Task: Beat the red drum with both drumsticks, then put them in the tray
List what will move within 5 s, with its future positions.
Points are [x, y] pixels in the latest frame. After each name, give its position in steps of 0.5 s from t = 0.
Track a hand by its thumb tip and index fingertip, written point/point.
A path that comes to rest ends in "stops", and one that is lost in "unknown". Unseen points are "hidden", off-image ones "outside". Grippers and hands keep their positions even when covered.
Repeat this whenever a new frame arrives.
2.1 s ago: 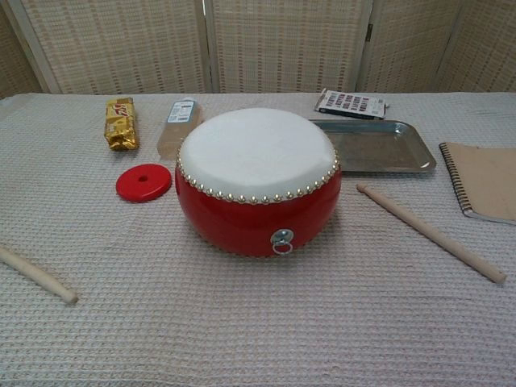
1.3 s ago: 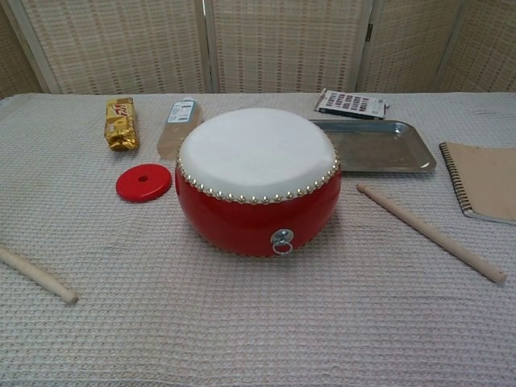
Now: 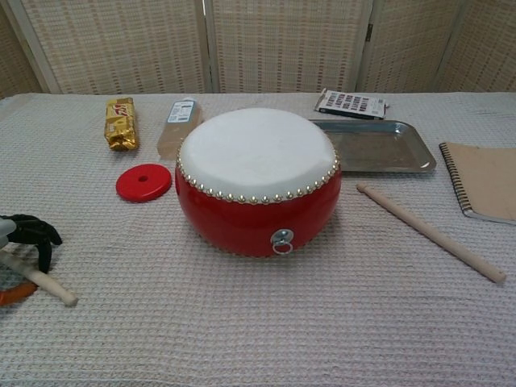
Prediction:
wooden drumstick: [11, 261] [10, 243] [4, 229] [4, 225] [1, 247] [1, 268] [1, 286] [1, 298] [1, 301] [1, 311] [0, 313]
left robot hand: [35, 286]/[44, 271] [36, 244]/[42, 229] [6, 205]/[20, 188] [0, 188]/[16, 181] [0, 185]/[5, 199] [0, 203]/[1, 221] [3, 218]/[2, 231] [14, 229]/[7, 242] [18, 232]/[11, 250] [22, 244]/[9, 263] [29, 255]/[13, 275]

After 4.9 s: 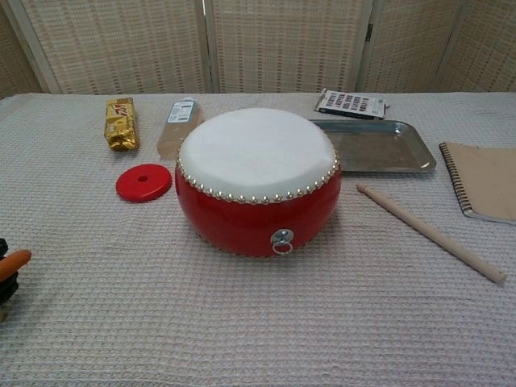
wooden drumstick: [0, 313] hidden [2, 211] [2, 188] [3, 179] [3, 192] [4, 210] [4, 212] [3, 216] [2, 209] [2, 202]
wooden drumstick: [430, 232] [430, 232] [430, 232] [430, 232] [430, 232] [430, 232] [430, 232] [430, 229] [421, 218] [404, 199] [417, 151]
left robot hand: [28, 254]/[14, 274] [31, 259]/[11, 277] [26, 247]/[4, 257] outside outside [2, 202]/[0, 198] [10, 220]/[0, 223] [10, 223]/[0, 226] [7, 226]/[0, 227] [1, 219]/[0, 218] outside
right robot hand: outside outside outside outside [499, 227]/[489, 198] [422, 219]/[413, 193] [406, 227]/[398, 202] [406, 229]/[401, 212] [411, 225]/[404, 211] [400, 204]/[393, 190] [417, 151]/[412, 137]

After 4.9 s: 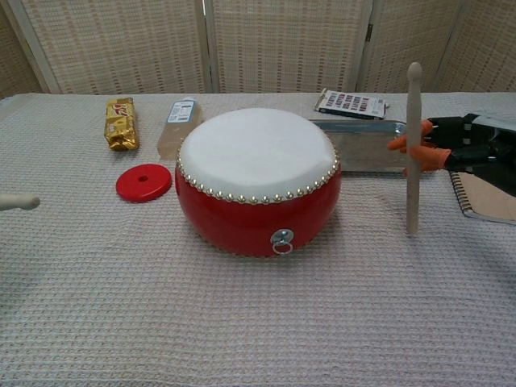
wooden drumstick: [2, 202] [2, 202] [2, 204] [2, 208] [2, 209] [2, 211] [2, 214] [2, 214] [2, 214] [2, 158] [36, 110]
wooden drumstick: [414, 150] [433, 155] [424, 155] [423, 156] [434, 159] [462, 167] [462, 171] [426, 162] [413, 164] [420, 130] [389, 93]
left robot hand: outside outside outside outside outside outside outside outside outside [5, 154]/[0, 153] [42, 121]/[16, 126]
right robot hand: [412, 151]/[410, 135] [436, 152]/[423, 143] [449, 120]/[414, 133] [443, 115]/[410, 136] [430, 130]/[416, 157] [425, 159]/[431, 189] [403, 179]/[433, 204] [381, 202]/[428, 205] [380, 198]/[428, 201] [401, 167]/[453, 159] [390, 125]/[424, 105]

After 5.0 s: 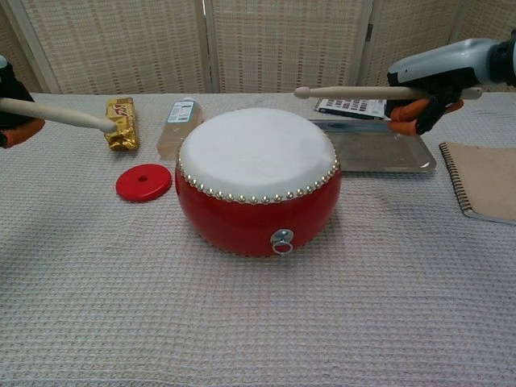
wooden drumstick: [36, 110] [83, 91] [141, 119] [136, 94] [153, 133] [146, 109] [140, 97] [157, 135] [148, 93] [146, 106] [153, 125]
wooden drumstick: [389, 93] [373, 106] [371, 52] [373, 119] [367, 69] [351, 101] [361, 120] [356, 73] [352, 119] [357, 98] [356, 78]
left robot hand: [42, 121]/[16, 126] [75, 106]/[47, 109] [125, 129]/[100, 132] [119, 106]/[92, 110] [135, 143]/[111, 145] [127, 119]/[102, 123] [123, 106]/[97, 111] [138, 144]/[114, 147] [128, 103]/[103, 108] [127, 114]/[103, 119] [133, 131]/[110, 135]
right robot hand: [390, 125]/[424, 105] [389, 130]/[413, 109] [375, 85]/[402, 62] [391, 139]/[414, 120] [371, 98]/[398, 77] [363, 126]/[385, 106] [377, 143]/[398, 124] [360, 93]/[387, 72] [361, 136]/[381, 119] [364, 116]/[386, 97] [360, 98]/[385, 79]

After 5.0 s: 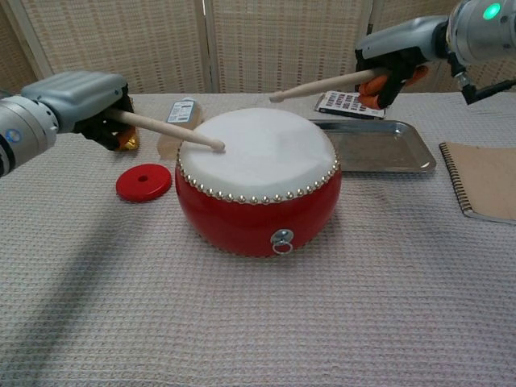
wooden drumstick: [153, 125] [155, 127] [154, 115] [157, 114] [150, 126] [104, 80] [83, 61] [82, 57] [93, 63] [133, 74] [179, 76]
wooden drumstick: [356, 78] [353, 83] [355, 100] [362, 90] [373, 59] [383, 98] [386, 125] [385, 152] [384, 163] stops
left robot hand: [133, 131]/[110, 135] [135, 133]/[111, 137] [134, 122]/[110, 127] [137, 123]/[112, 127] [131, 135]/[107, 139] [93, 97]/[65, 102] [76, 81]/[46, 86] [75, 77]/[46, 82] [82, 79]/[53, 85] [116, 85]/[87, 91] [155, 86]/[129, 89]
right robot hand: [360, 98]/[385, 79] [358, 103]/[382, 84] [362, 119]/[384, 101] [367, 110]/[390, 92] [376, 81]/[401, 61] [391, 117]/[409, 100] [388, 145]/[395, 131] [382, 150]/[373, 133] [374, 133]/[356, 110] [378, 92]/[350, 60] [326, 92]/[300, 59]

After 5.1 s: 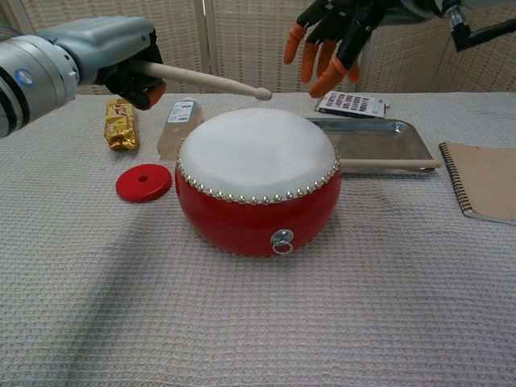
wooden drumstick: [189, 77] [213, 73] [223, 77] [230, 80] [231, 79] [239, 69] [242, 64] [240, 63] [235, 63] [238, 58] [289, 51]
left robot hand: [163, 85]/[137, 89] [181, 81]/[160, 84] [190, 86]/[169, 87] [196, 88]/[177, 90] [196, 89]/[177, 90] [198, 85]/[182, 87] [202, 81]/[186, 81] [207, 81]/[191, 80] [208, 86]/[195, 80] [202, 90]/[212, 43] [190, 91]/[213, 18]
right robot hand: [313, 94]/[288, 61] [280, 116]/[264, 83] [253, 119]/[252, 101] [231, 114]/[237, 95] [226, 102]/[234, 87] [231, 88]/[241, 78] [235, 85]/[246, 74] [237, 81]/[246, 74] [239, 79]/[248, 74] [254, 74]/[264, 68] [305, 67]/[314, 60]

